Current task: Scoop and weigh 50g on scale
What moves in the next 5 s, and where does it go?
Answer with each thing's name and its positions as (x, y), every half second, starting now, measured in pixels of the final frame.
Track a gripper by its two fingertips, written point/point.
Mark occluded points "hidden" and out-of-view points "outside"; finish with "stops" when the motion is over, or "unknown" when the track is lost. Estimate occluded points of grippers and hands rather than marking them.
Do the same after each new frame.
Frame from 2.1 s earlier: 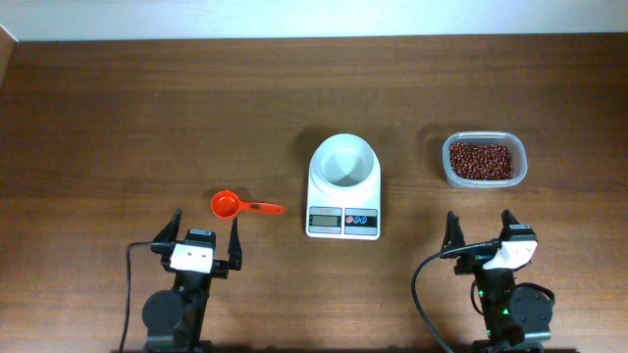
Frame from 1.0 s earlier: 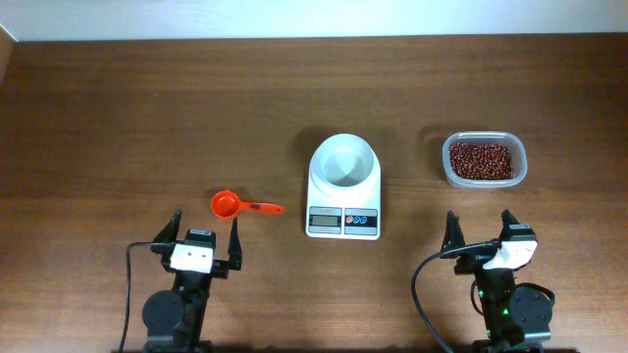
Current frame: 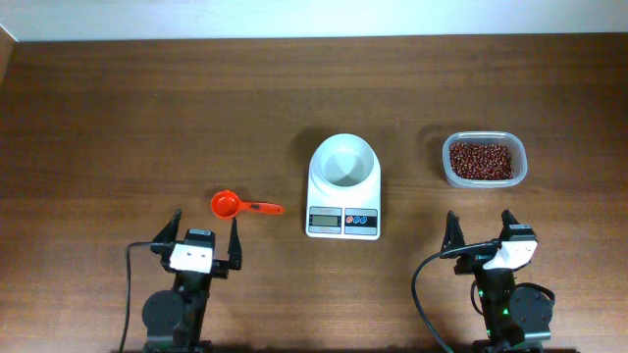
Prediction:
orange measuring scoop: (242, 205) (242, 205) (242, 205) (242, 205) (242, 205) (242, 205) (242, 205) (242, 205) (242, 205) (242, 207) (241, 219)
robot's left gripper: (180, 211)/(234, 218) (184, 218)/(238, 228) (179, 219)/(234, 230) (182, 219)/(237, 229) (227, 214)/(270, 224) (207, 219)/(252, 209) (202, 225)/(242, 200) (203, 241)/(235, 208) (205, 234)/(235, 202) (210, 236)/(224, 214) (219, 223)/(219, 223)

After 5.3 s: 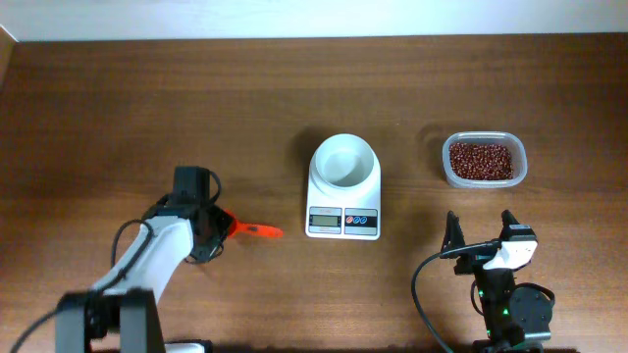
orange measuring scoop: (240, 226) (229, 222) (244, 224) (251, 226) (257, 213) (277, 227) (278, 232) (286, 236) (297, 240) (291, 234) (292, 230)
robot's left gripper: (219, 237)/(219, 237) (200, 226)/(200, 226) (220, 228)/(220, 228) (227, 230)/(227, 230) (221, 226)/(221, 226) (255, 227)/(255, 227) (249, 239)/(249, 239) (239, 251)/(239, 251) (263, 240)/(263, 240) stops
robot's right gripper: (451, 213)/(502, 212) (451, 213)/(502, 211) (451, 213)/(502, 212) (451, 213)/(502, 212) (451, 213)/(502, 212) (451, 213)/(502, 212) (451, 213)/(502, 212) (451, 213)/(502, 212) (451, 213)/(502, 212) (449, 213)/(497, 212) (398, 259)/(406, 248)

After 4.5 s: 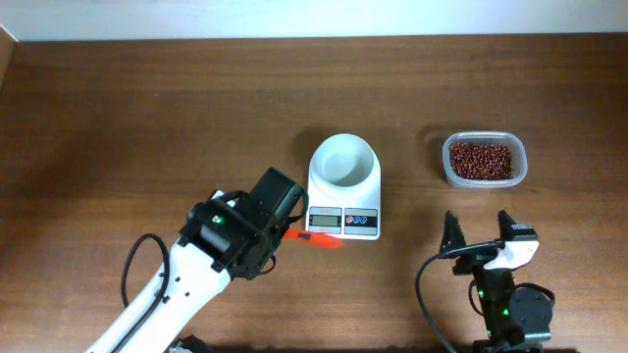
orange measuring scoop: (291, 234) (292, 230) (295, 231) (299, 232) (304, 233) (310, 236) (316, 240) (321, 242) stops
robot's left gripper: (261, 242)/(261, 242) (263, 240)/(263, 240) (264, 238)/(264, 238) (270, 235)/(270, 235) (273, 237)/(273, 237) (279, 241)/(279, 241) (293, 248)/(293, 248) stops
robot's right gripper: (449, 213)/(497, 212) (398, 259)/(406, 248) (388, 242)/(401, 249) (382, 245)/(392, 246) (349, 250)/(358, 243) (333, 249)/(339, 244) stops

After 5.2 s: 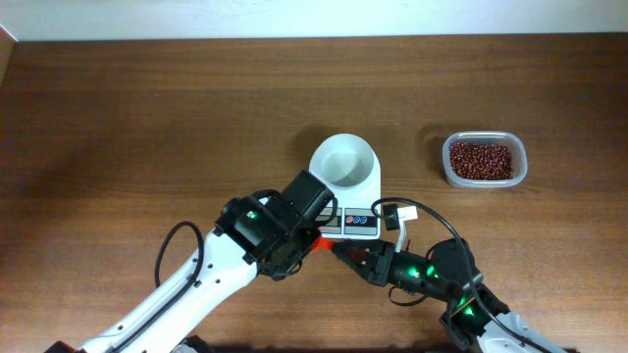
orange measuring scoop: (322, 242) (325, 249) (330, 262) (357, 244) (371, 241) (400, 244) (404, 236) (428, 180) (436, 165) (440, 169) (450, 188)
robot's left gripper: (296, 248)/(296, 248) (291, 253)/(300, 244) (285, 258)/(302, 241) (275, 266)/(304, 236) (270, 271)/(307, 232) stops
robot's right gripper: (334, 247)/(335, 247) (334, 251)/(334, 251) (336, 264)/(336, 264) (369, 245)/(369, 245) (378, 245)/(378, 245) (416, 252)/(416, 252) (418, 243)/(418, 243) (447, 179)/(447, 179) (444, 173)/(444, 173) (438, 180)/(439, 180) (451, 197)/(451, 197)

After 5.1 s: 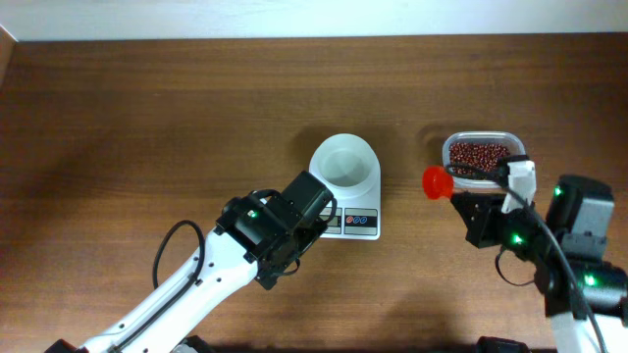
orange measuring scoop: (452, 193) (458, 192) (478, 181) (480, 171) (480, 165) stops
robot's left gripper: (272, 268)/(309, 229) (302, 245)/(302, 245) (348, 225)/(348, 225) (349, 222)/(349, 222) (352, 217)/(352, 217) (349, 216)/(349, 216) (351, 217)/(351, 217) (349, 220)/(349, 220) (319, 219)/(356, 230) (298, 195)/(339, 215) (344, 218)/(344, 218)
robot's right gripper: (454, 197)/(455, 197) (461, 199)/(461, 199) (477, 189)/(478, 189) (480, 177)/(480, 177) (479, 170)/(480, 170) stops

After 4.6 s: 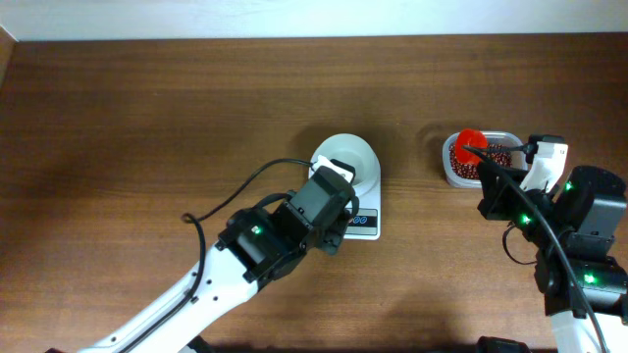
orange measuring scoop: (481, 160) (479, 164) (479, 164) (479, 164) (479, 164) (478, 166) (477, 161) (470, 176) stops
robot's left gripper: (324, 206)/(332, 211) (350, 219)/(350, 219) (352, 218)/(352, 218) (353, 217)/(353, 217) (352, 217)/(352, 217) (334, 228)/(334, 228) (307, 204)/(310, 203) (336, 219)/(336, 219) (347, 222)/(347, 222) (350, 219)/(350, 219) (351, 218)/(351, 218)
robot's right gripper: (481, 165)/(481, 165) (479, 170)/(479, 170) (479, 170)/(479, 170) (479, 170)/(479, 170) (479, 170)/(479, 171) (478, 171)/(479, 171) (477, 164)/(477, 165) (469, 178)/(469, 178) stops

